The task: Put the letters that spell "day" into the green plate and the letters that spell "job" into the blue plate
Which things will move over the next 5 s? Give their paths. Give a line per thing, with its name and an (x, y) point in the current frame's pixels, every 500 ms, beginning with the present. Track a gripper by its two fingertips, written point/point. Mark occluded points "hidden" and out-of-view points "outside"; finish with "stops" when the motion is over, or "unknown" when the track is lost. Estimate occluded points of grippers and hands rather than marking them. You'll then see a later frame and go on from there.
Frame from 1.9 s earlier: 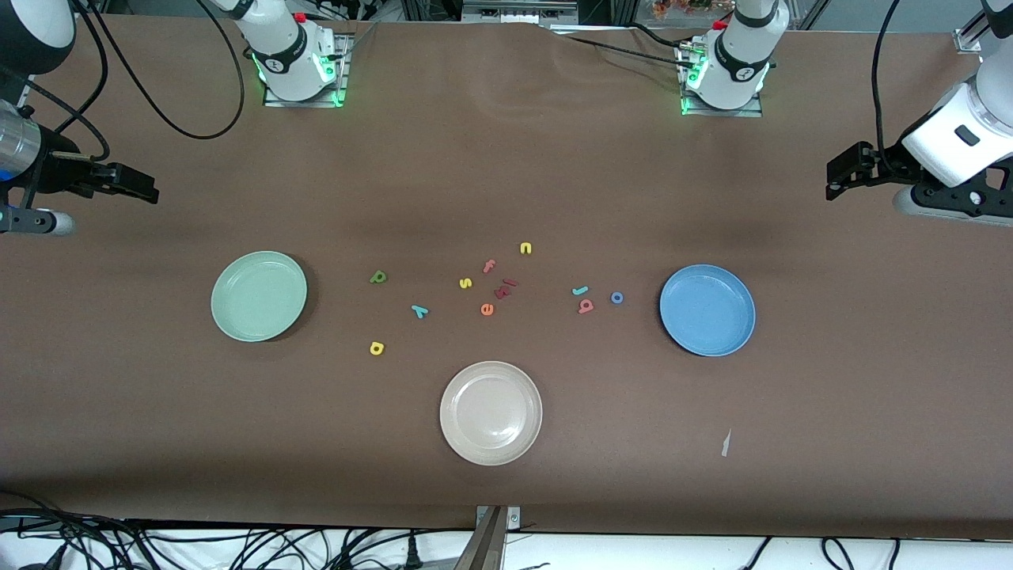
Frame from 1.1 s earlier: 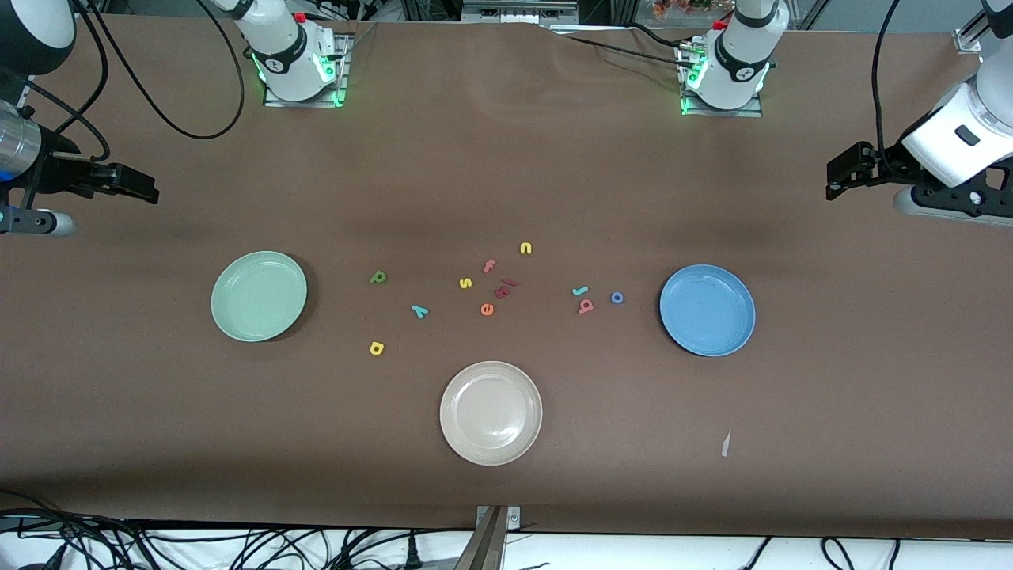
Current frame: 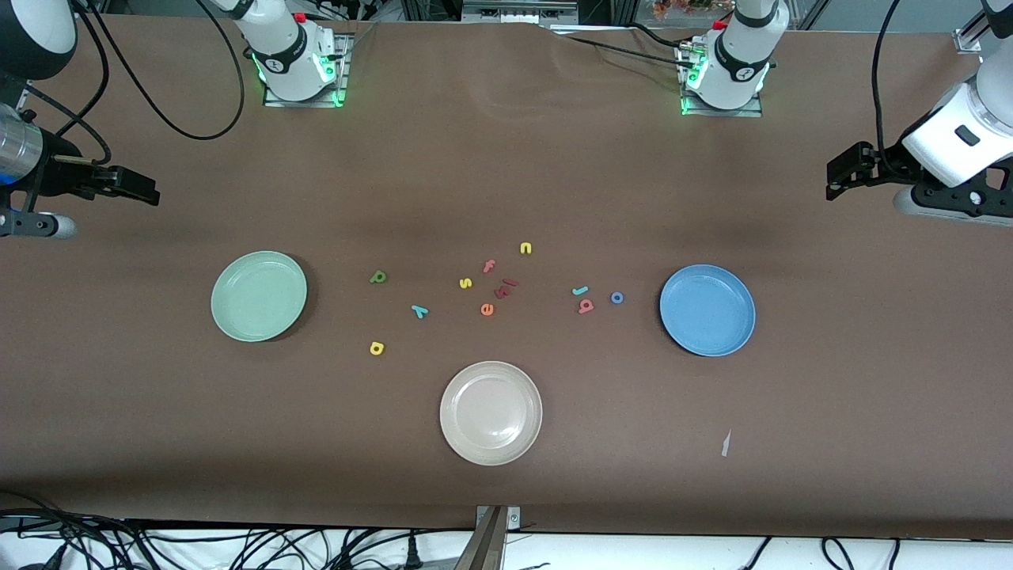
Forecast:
robot's left gripper: (829, 195)/(893, 203) (829, 195)/(893, 203) (829, 195)/(893, 203) (825, 195)/(890, 205) (792, 205)/(851, 219) (691, 271)/(743, 273) (587, 293)/(632, 284) (564, 297)/(595, 290) (562, 289)/(593, 284) (567, 290)/(591, 286) (571, 291)/(586, 288)
robot's right gripper: (97, 195)/(155, 200) (101, 196)/(159, 201) (122, 201)/(179, 206) (183, 217)/(237, 227) (237, 234)/(288, 246) (266, 250)/(315, 260) (303, 267)/(349, 279) (329, 261)/(369, 279) (347, 256)/(382, 276) (351, 260)/(384, 280) (356, 259)/(388, 279)

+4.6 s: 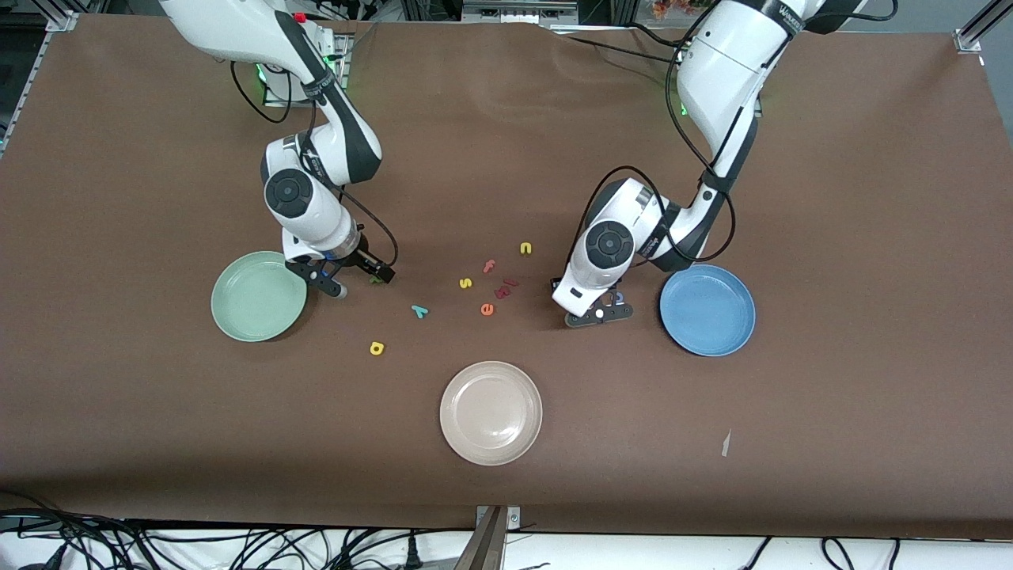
green letter: (378, 277) (378, 277) (378, 277) (378, 277) (378, 277) hidden hidden (263, 290) hidden (263, 290) (263, 290)
robot's left gripper: (567, 290)/(590, 287) (572, 290)/(587, 287) (613, 288)/(630, 284) (688, 300)/(705, 297) (688, 303)/(705, 302) (683, 302)/(701, 300) (672, 305)/(714, 303) (618, 291)/(660, 285) (605, 292)/(632, 286) (606, 299)/(628, 294) (605, 300)/(625, 295)
robot's right gripper: (353, 259)/(385, 279) (356, 260)/(388, 279) (360, 264)/(388, 281) (366, 272)/(388, 285) (374, 278)/(383, 284) (351, 281)/(362, 286) (280, 279)/(292, 280) (247, 278)/(271, 277) (282, 281)/(324, 284) (344, 289)/(386, 296) (372, 310)/(413, 303)

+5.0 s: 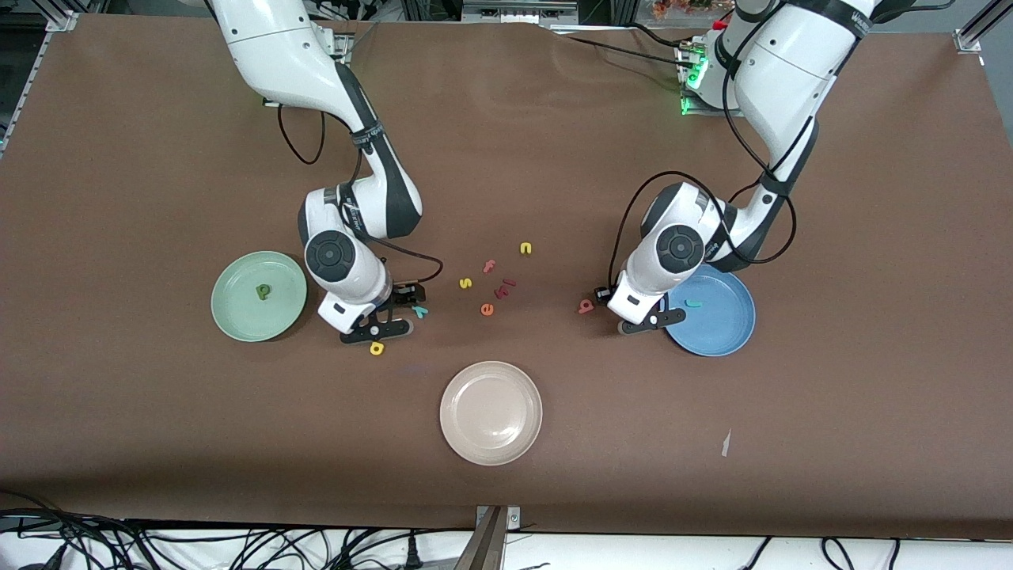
teal letter y: (419, 310) hidden hidden hidden hidden hidden hidden hidden hidden (339, 314) (285, 296)
robot's left gripper: (605, 300)/(625, 295) (610, 300)/(621, 297) (622, 291)/(634, 288) (696, 294)/(709, 293) (701, 286)/(713, 284) (703, 286)/(716, 285) (689, 289)/(726, 288) (651, 285)/(694, 289) (575, 293)/(618, 294) (574, 306)/(611, 301) (577, 309)/(604, 303)
robot's right gripper: (372, 310)/(413, 303) (386, 312)/(423, 294) (397, 314)/(431, 290) (399, 317)/(428, 294) (404, 316)/(426, 300) (410, 317)/(428, 304) (417, 314)/(426, 308) (418, 314)/(425, 309) (400, 317)/(407, 312) (336, 309)/(344, 306) (272, 289)/(279, 286)

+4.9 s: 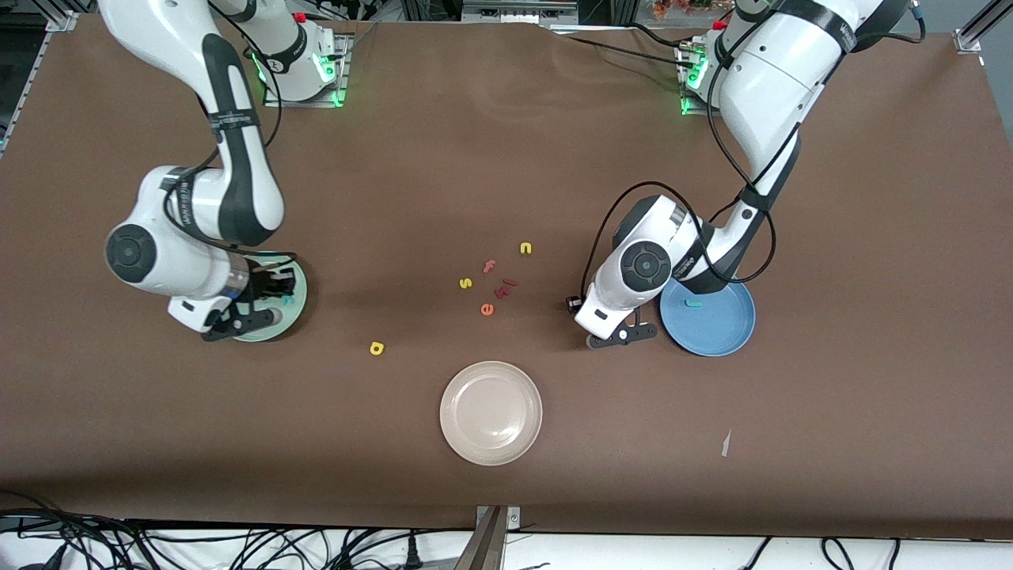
teal letter y: (288, 298) (268, 290) hidden hidden hidden hidden hidden hidden hidden (275, 291) (275, 291)
robot's left gripper: (578, 308)/(605, 303) (572, 311)/(598, 305) (570, 308)/(594, 302) (576, 308)/(591, 304) (584, 311)/(597, 307) (624, 315)/(638, 313) (699, 316)/(714, 317) (705, 311)/(719, 313) (698, 311)/(727, 314) (720, 309)/(769, 313) (782, 266)/(844, 268)
robot's right gripper: (281, 293)/(288, 290) (256, 280)/(266, 278) (247, 292)/(286, 282) (313, 315)/(354, 299) (350, 320)/(392, 313) (350, 328)/(391, 319) (331, 344)/(371, 329) (344, 359)/(384, 341) (355, 364)/(393, 344) (361, 362)/(394, 345) (365, 356)/(390, 343)

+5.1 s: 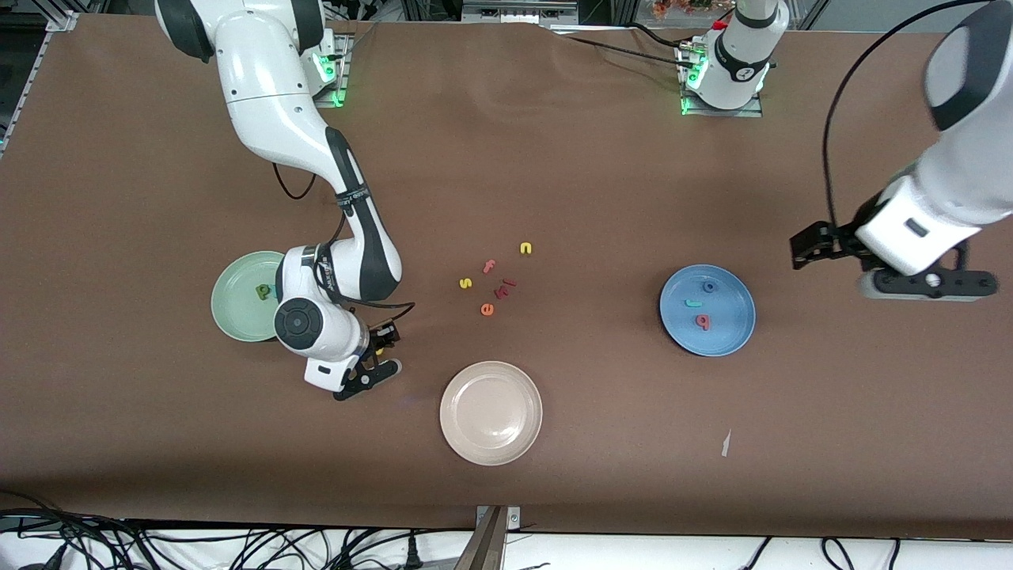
yellow letter: (377, 348) (377, 348) hidden hidden hidden (266, 298) hidden hidden hidden (266, 298) (266, 298)
robot's left gripper: (795, 263)/(857, 265) (812, 225)/(877, 229) (812, 205)/(877, 209) stops
robot's right gripper: (365, 356)/(390, 344) (368, 354)/(383, 347) (370, 353)/(383, 346) (313, 327)/(327, 321) (255, 296)/(268, 291) (240, 297)/(281, 289) (260, 298)/(306, 296) (241, 298)/(288, 293) (171, 260)/(223, 254) (106, 208)/(166, 204) (71, 181)/(135, 179)

